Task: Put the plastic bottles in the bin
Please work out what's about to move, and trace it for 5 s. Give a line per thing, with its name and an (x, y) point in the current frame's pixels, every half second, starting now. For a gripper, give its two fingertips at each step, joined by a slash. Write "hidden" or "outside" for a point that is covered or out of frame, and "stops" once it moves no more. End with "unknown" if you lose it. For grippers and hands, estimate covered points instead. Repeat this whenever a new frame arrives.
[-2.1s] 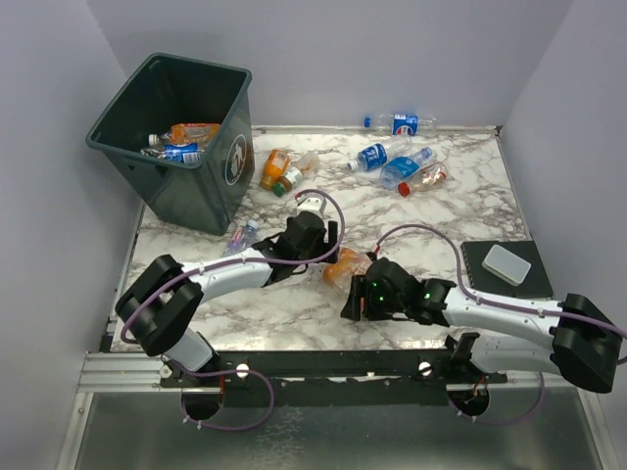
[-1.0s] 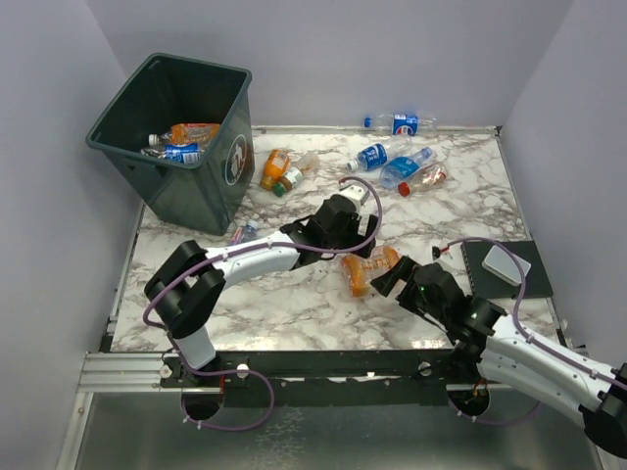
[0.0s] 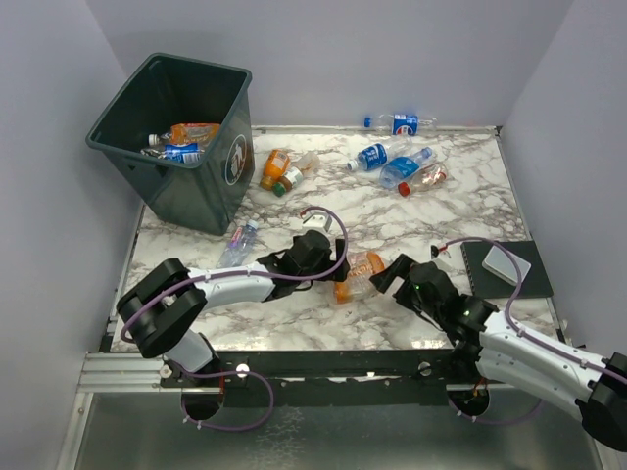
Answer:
wide orange-label bottle: (359, 275) (355, 275) (352, 275) (350, 273) (348, 271) (349, 263) (349, 255) (353, 249) (359, 248) (361, 249) (346, 218)
robot's left gripper: (321, 264)/(348, 268) (319, 253)/(350, 258) (325, 240)/(354, 249) (313, 256)/(342, 262) (307, 261)/(336, 266) (307, 262)/(335, 266) (306, 262)/(336, 265) (308, 196)/(344, 201) (355, 190)/(386, 205) (358, 201)/(376, 210) (354, 194)/(364, 198)
robot's right gripper: (372, 277)/(396, 292) (364, 278)/(385, 294) (362, 272)/(384, 288) (355, 250)/(378, 264) (359, 266)/(382, 278) (349, 272)/(365, 287) (349, 268)/(357, 275) (363, 256)/(372, 251) (366, 252)/(377, 244) (365, 254)/(376, 246) (359, 255)/(381, 239)

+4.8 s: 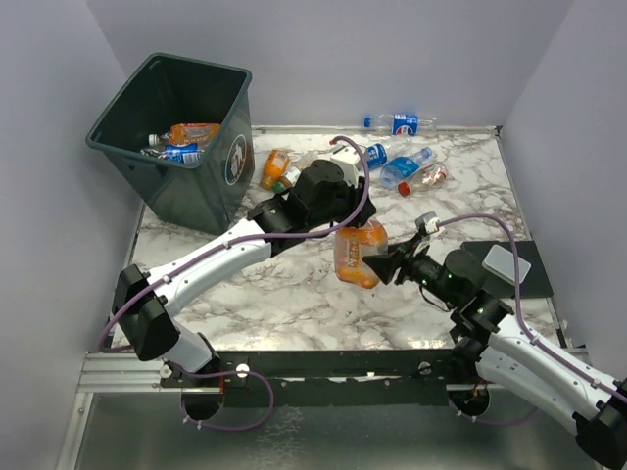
wide orange-label bottle: (361, 250) (324, 169) (237, 100) (191, 90) (190, 113) (194, 135) (194, 135) (194, 135) (193, 133) (189, 126) (183, 115)
robot's left gripper: (363, 204)/(373, 208) (317, 131)/(331, 135) (215, 65)/(232, 65) (157, 47)/(171, 42) (161, 74)/(205, 57) (263, 133)/(306, 139) (195, 111)/(246, 102) (174, 116)/(218, 106) (164, 123)/(192, 112) (167, 127)/(191, 116) (182, 136)/(197, 130)
robot's right gripper: (365, 256)/(376, 248) (367, 244)/(383, 228) (381, 246)/(398, 235) (377, 254)/(396, 249) (379, 251)/(402, 250) (391, 199)/(422, 213) (396, 191)/(421, 210) (391, 204)/(415, 221) (389, 207)/(412, 222) stops

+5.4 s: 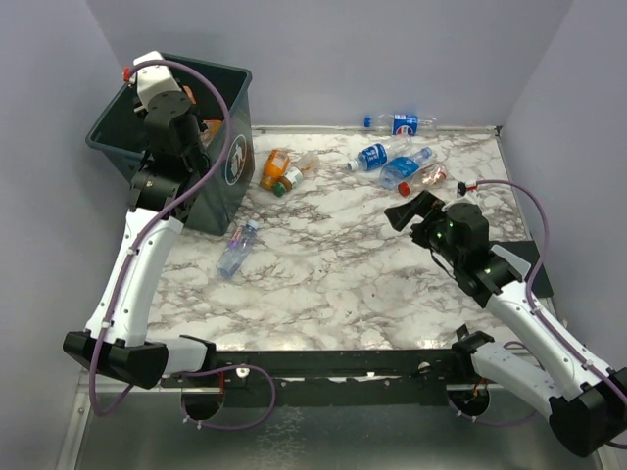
wide orange-label bottle: (178, 107) (187, 118) (196, 130) stops
clear bottle with red cap: (424, 179) (424, 179) (424, 179) (424, 179) (424, 179) (424, 179) (425, 181) (417, 192) (383, 215) (360, 235) (344, 232)
robot's left gripper: (165, 109)/(178, 103) (144, 119)/(156, 114) (138, 116)/(177, 100) (258, 102)/(304, 102) (280, 201)/(316, 210) (281, 216)/(315, 224) (286, 216)/(319, 224) (285, 216)/(319, 224) (308, 216)/(335, 232) (343, 237)/(355, 259) (349, 246)/(354, 255)
robot's right gripper: (388, 210)/(412, 224) (386, 212)/(411, 226) (384, 217)/(408, 230) (386, 215)/(412, 229) (416, 194)/(440, 215) (431, 152)/(449, 175) (427, 170)/(442, 191) (430, 185)/(440, 199) (369, 184)/(383, 185) (340, 229)/(352, 221) (332, 216)/(344, 207)

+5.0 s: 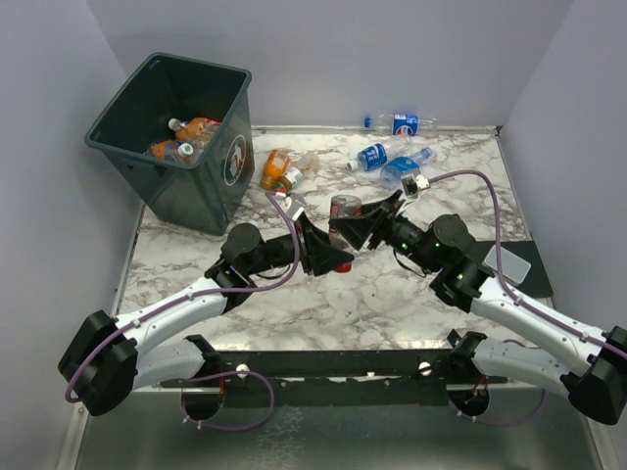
clear bottle with red cap: (344, 232) (260, 140) (177, 48) hidden (190, 128) stops
water bottle with light blue label: (406, 167) (406, 167) (406, 167) (406, 167) (406, 167) (406, 167) (406, 167) (406, 168) (407, 170) (408, 172) (426, 165)
robot's left gripper: (349, 246)/(354, 256) (335, 212)/(343, 220) (206, 63)/(222, 57) (175, 98)/(190, 91) (185, 89)/(224, 72) (263, 156)/(302, 162) (270, 210)/(303, 217) (272, 218)/(304, 224) stops
robot's right gripper: (332, 216)/(344, 208) (353, 212)/(373, 194) (384, 235)/(407, 224) (387, 248)/(411, 243) (387, 241)/(413, 238) (389, 204)/(422, 214) (414, 172)/(435, 194) (412, 154)/(427, 174) (403, 160)/(414, 175) (403, 173)/(406, 177) (421, 166)/(422, 168)

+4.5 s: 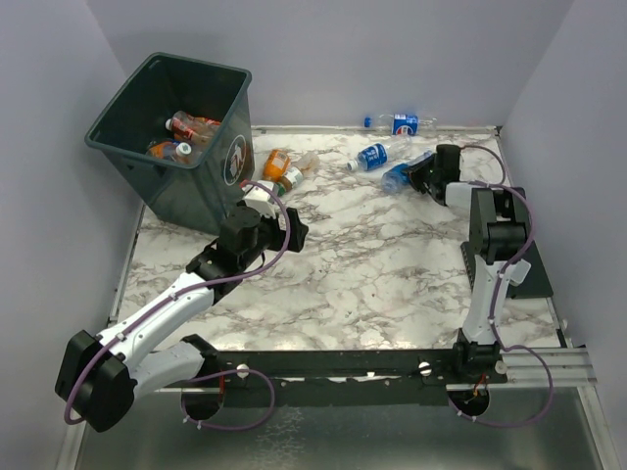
water bottle with light blue label: (408, 172) (427, 165) (404, 203) (386, 235) (383, 242) (379, 245) (377, 247) (334, 164) hidden hidden hidden
robot's left gripper: (275, 221)/(307, 227) (273, 217)/(305, 223) (275, 205)/(305, 203) (326, 183)/(346, 196) (368, 188)/(384, 207) (381, 196)/(399, 211) (389, 204)/(397, 210) (338, 126)/(351, 134) (155, 44)/(174, 37) (106, 108)/(118, 97) (114, 102)/(125, 93)
robot's right gripper: (403, 173)/(406, 177) (421, 166)/(422, 168) (398, 187)/(400, 187) (387, 248)/(388, 245) (381, 250)/(382, 248) (378, 251)/(379, 249) (374, 259)/(381, 246) (390, 241)/(399, 214) (386, 252)/(400, 241) (388, 255)/(402, 246) (387, 254)/(402, 246)

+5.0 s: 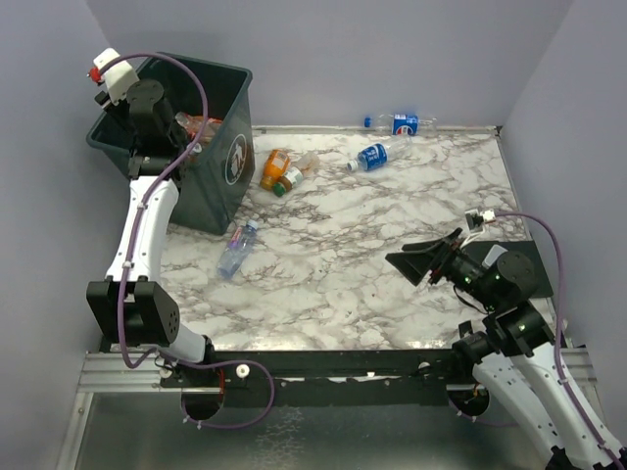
wide orange-label bottle: (200, 130) (220, 124) stops
clear bottle with red cap: (193, 127) (213, 122) hidden hidden hidden (213, 120) stops
water bottle with light blue label: hidden (194, 117) (188, 115) (182, 113) (175, 108) hidden (195, 128) stops
dark green bin: (178, 140) (195, 132) stops
robot's left gripper: (113, 103)/(124, 93) (143, 79)/(155, 71) (102, 66)/(112, 54) (158, 73)/(172, 68) (150, 66)/(191, 56) (164, 46)/(215, 33) (255, 136)/(295, 139) (289, 210)/(321, 222) (290, 215)/(320, 225) (294, 216)/(324, 226) (295, 217)/(325, 227)
robot's right gripper: (387, 254)/(402, 246) (385, 253)/(400, 246) (384, 253)/(399, 246) (382, 257)/(397, 251) (382, 257)/(397, 251) (381, 253)/(396, 247) (376, 227)/(399, 234) (395, 163)/(417, 184) (401, 142)/(417, 165) (392, 143)/(407, 165) (389, 141)/(402, 161)

